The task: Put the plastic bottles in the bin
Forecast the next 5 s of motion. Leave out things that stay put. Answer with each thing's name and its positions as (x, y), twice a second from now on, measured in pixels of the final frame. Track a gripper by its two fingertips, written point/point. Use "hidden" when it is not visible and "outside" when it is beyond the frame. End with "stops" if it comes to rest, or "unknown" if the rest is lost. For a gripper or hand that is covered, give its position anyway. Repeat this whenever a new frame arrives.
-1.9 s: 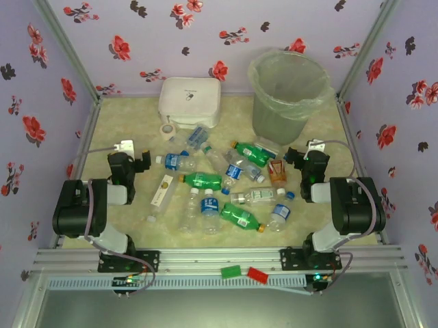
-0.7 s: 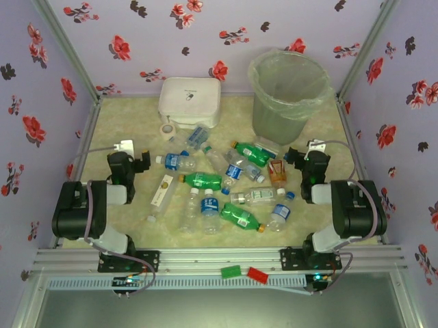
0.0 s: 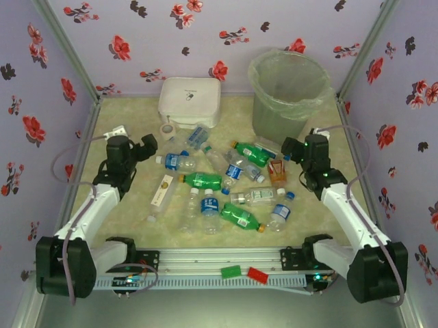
small Pepsi bottle with blue cap: (233, 174) (233, 174) (233, 174) (232, 176) (245, 153) (267, 117) (288, 81) hidden hidden hidden hidden
robot's left gripper: (128, 147)/(150, 138) (149, 154)/(163, 140) (135, 169)/(151, 151) (128, 170)/(146, 155) (129, 167)/(146, 152) (138, 167)/(153, 153) (137, 171)/(154, 159) (137, 174)/(155, 162) (136, 172)/(155, 160) (144, 183)/(165, 174) (148, 198)/(170, 192)
robot's right gripper: (290, 142)/(311, 151) (240, 160)/(260, 169) (231, 158)/(248, 168) (228, 159)/(239, 165) (231, 141)/(243, 145) (281, 61)/(296, 66) (285, 64)/(299, 68) (276, 63)/(300, 71) (283, 59)/(311, 69) (252, 135)/(277, 140) (231, 159)/(253, 164)

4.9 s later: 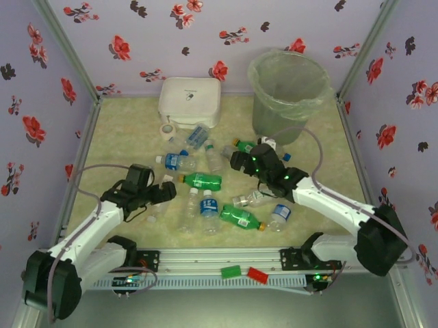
square clear bottle with cream label: (162, 195) (161, 195) (161, 192) (183, 167) (203, 155) (209, 157) (232, 146) (278, 76) (280, 73) (275, 82) hidden
robot's left gripper: (149, 196)/(172, 190) (150, 202)/(169, 198) (152, 197)/(165, 195) (165, 169)/(176, 166) (203, 160)/(214, 161) (209, 164)/(219, 167) (181, 158)/(203, 157) (159, 171)/(182, 164) (163, 177)/(186, 171) (159, 180)/(182, 174) (159, 182)/(181, 175)
robot's right gripper: (237, 157)/(259, 163) (223, 159)/(246, 163) (219, 158)/(242, 161) (206, 150)/(226, 151) (201, 144)/(220, 144) (205, 145)/(216, 145) (220, 140)/(231, 140) (279, 61)/(293, 64) (286, 43)/(299, 46) (272, 72)/(290, 75) (279, 57)/(306, 61)

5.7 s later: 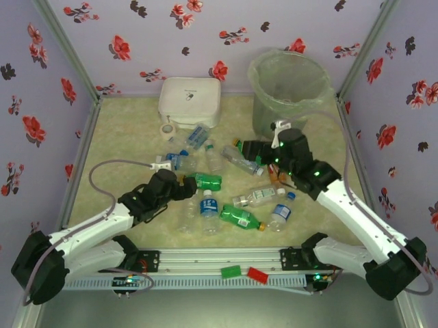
unlabelled clear bottle with white cap: (190, 211) (190, 211) (188, 210) (185, 209) (191, 194) (204, 164) (216, 158) (222, 161) (237, 139) (256, 108) (274, 81)
robot's left gripper: (169, 184)/(192, 181) (172, 202)/(194, 202) (175, 220)/(195, 221) (176, 222)/(190, 223) (172, 210)/(186, 210) (194, 174)/(207, 175) (217, 173)/(229, 176) (221, 175)/(231, 178) (212, 171)/(230, 176) (182, 174)/(201, 167) (171, 186)/(189, 177)
robot's right gripper: (247, 144)/(271, 144) (234, 156)/(256, 160) (233, 154)/(254, 158) (236, 152)/(258, 156) (237, 151)/(259, 156) (223, 149)/(241, 151) (219, 149)/(232, 149) (219, 150)/(229, 151) (225, 151)/(236, 152) (242, 116)/(255, 117) (271, 65)/(287, 67)

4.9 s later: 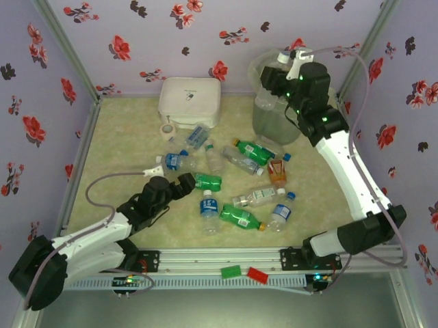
unlabelled clear bottle with white cap: (273, 81) (278, 77) (279, 88) hidden hidden hidden hidden hidden hidden hidden hidden
water bottle with blue cap and blue label: (280, 213) (280, 213) (280, 213) (280, 213) (280, 213) (280, 213) (280, 213) (281, 213) (283, 212) (282, 194) (279, 135)
robot's left gripper: (173, 184)/(191, 176) (165, 188)/(183, 179) (162, 188)/(182, 180) (164, 178)/(184, 171) (176, 172)/(196, 167) (188, 171)/(206, 164) (195, 157)/(211, 150) (191, 158)/(208, 152) (186, 159)/(203, 153) (185, 162)/(202, 155) (178, 163)/(197, 158)
robot's right gripper: (268, 69)/(283, 70) (280, 57)/(295, 60) (272, 68)/(296, 74) (278, 73)/(304, 79) (277, 128)/(301, 137) (281, 178)/(301, 192) (278, 197)/(294, 212) (282, 203)/(295, 214) (278, 207)/(290, 217) (278, 190)/(288, 197) (268, 122)/(278, 127)

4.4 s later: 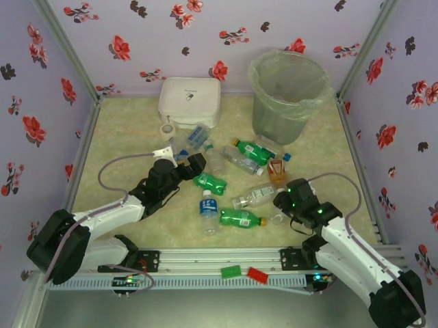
water bottle with blue cap and blue label: (283, 206) (278, 148) (287, 79) (283, 70) hidden hidden hidden hidden hidden hidden hidden
water bottle with white cap and blue label: (209, 213) (209, 213) (209, 213) (209, 213) (209, 213) (209, 213) (209, 213) (207, 213) (196, 212) (195, 193) (204, 178)
robot's left gripper: (185, 162)/(202, 155) (179, 163)/(198, 157) (178, 164)/(197, 158) (179, 167)/(199, 162) (183, 170)/(204, 166) (184, 179)/(206, 177) (191, 198)/(215, 201) (191, 211)/(215, 215) (182, 217)/(199, 220) (187, 206)/(196, 207) (208, 167)/(216, 168)
robot's right gripper: (279, 200)/(288, 207) (271, 135)/(281, 140) (278, 67)/(289, 72) (276, 62)/(288, 66) (269, 71)/(291, 79) (267, 79)/(294, 85) (239, 141)/(265, 141) (240, 156)/(265, 158) (240, 161)/(264, 164) (237, 158)/(261, 162) (214, 153)/(231, 150)

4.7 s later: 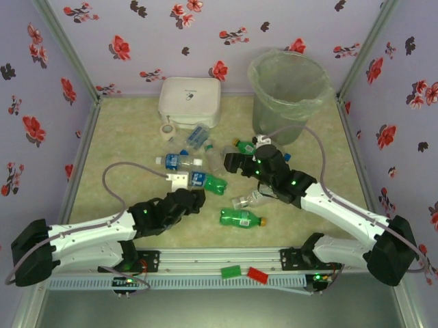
water bottle with white cap and blue label: (196, 184) (210, 172) (223, 161) (234, 152) (263, 118) (295, 67) (288, 84) (291, 99) stops
robot's left gripper: (193, 190)/(202, 190) (215, 166)/(223, 168) (222, 167)/(229, 169) (221, 165)/(239, 170) (197, 165)/(216, 161) (187, 171)/(207, 166) (166, 179)/(186, 172) (150, 185)/(166, 172) (154, 177)/(168, 161) (163, 169)/(173, 147) (166, 175)/(172, 153)
robot's right gripper: (229, 157)/(251, 158) (212, 154)/(228, 151) (217, 153)/(230, 153) (226, 146)/(237, 148) (257, 108)/(271, 110) (298, 50)/(313, 55) (282, 71)/(299, 76) (279, 60)/(303, 69) (256, 100)/(282, 103) (241, 137)/(266, 137) (246, 148)/(271, 148)

